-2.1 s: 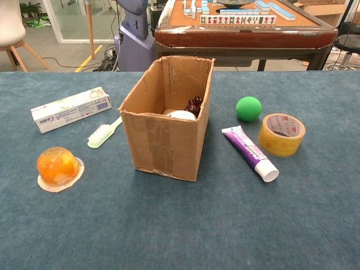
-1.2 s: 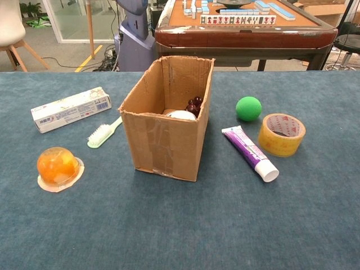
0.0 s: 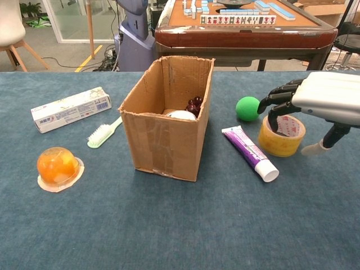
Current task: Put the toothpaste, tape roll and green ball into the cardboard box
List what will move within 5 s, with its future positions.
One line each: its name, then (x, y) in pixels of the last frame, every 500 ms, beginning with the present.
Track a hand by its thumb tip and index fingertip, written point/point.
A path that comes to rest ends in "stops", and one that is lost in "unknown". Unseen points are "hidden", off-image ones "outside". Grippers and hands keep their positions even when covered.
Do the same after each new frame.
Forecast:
purple toothpaste tube with white cap: (251, 153) (251, 153) (251, 153) (249, 154) (247, 154) (247, 154) (246, 153) (244, 153) (244, 151) (241, 142) (239, 130)
five-fingered robot hand: (303, 152)/(274, 130) (291, 161)/(266, 139) (281, 168)/(257, 147) (270, 172)/(244, 151) (260, 175)/(236, 154) (263, 175)/(238, 156) (252, 170)/(233, 159) (248, 170)/(230, 160) (249, 169)/(232, 159) (249, 155)/(232, 142) (253, 132)/(236, 118)

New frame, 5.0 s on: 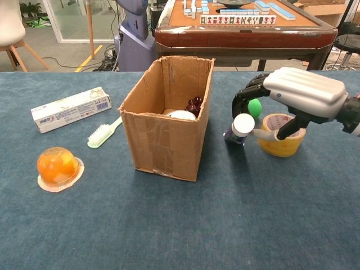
purple toothpaste tube with white cap: (239, 130) (243, 112) (256, 67) (240, 23) (204, 37) (184, 107) (169, 114) (168, 118) stops
five-fingered robot hand: (253, 132)/(236, 118) (265, 106)/(253, 89) (278, 59)/(266, 40) (271, 12)/(257, 1) (238, 17)/(226, 10) (216, 60)/(215, 37) (263, 65)/(251, 35) (315, 103)/(301, 76) (324, 138)/(310, 116) (313, 142)/(302, 126) (300, 139)/(294, 131)

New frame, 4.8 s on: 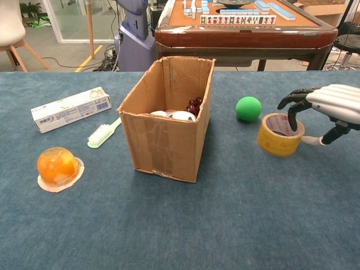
yellow tape roll: (281, 134) (279, 134) (281, 129) (282, 100) (260, 47) (205, 37) (182, 80) (178, 99) stops
five-fingered robot hand: (301, 138)/(294, 129) (298, 141)/(293, 133) (299, 137)/(294, 129) (302, 109)/(296, 100) (282, 58)/(276, 46) (228, 47)/(221, 34) (208, 70)/(186, 44) (242, 66)/(215, 30) (279, 71)/(254, 38) (279, 100)/(257, 72) (261, 109)/(242, 83)

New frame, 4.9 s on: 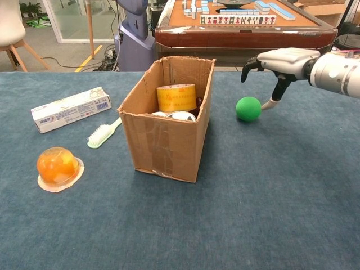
green ball: (249, 109) (249, 109) (249, 109) (250, 110) (249, 110) (260, 94) (264, 61) (220, 54) (186, 59) (187, 84) (188, 104)
five-fingered robot hand: (262, 107)/(243, 81) (257, 113)/(239, 88) (256, 119)/(239, 96) (257, 121)/(243, 99) (257, 121)/(244, 100) (267, 106)/(255, 82) (270, 76)/(259, 47) (229, 71)/(213, 40) (197, 75)/(178, 44) (226, 64)/(200, 26) (277, 56)/(247, 14)

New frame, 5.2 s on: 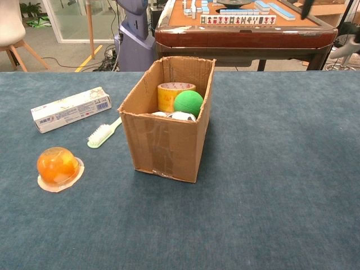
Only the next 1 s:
robot's right hand: (330, 33) outside outside

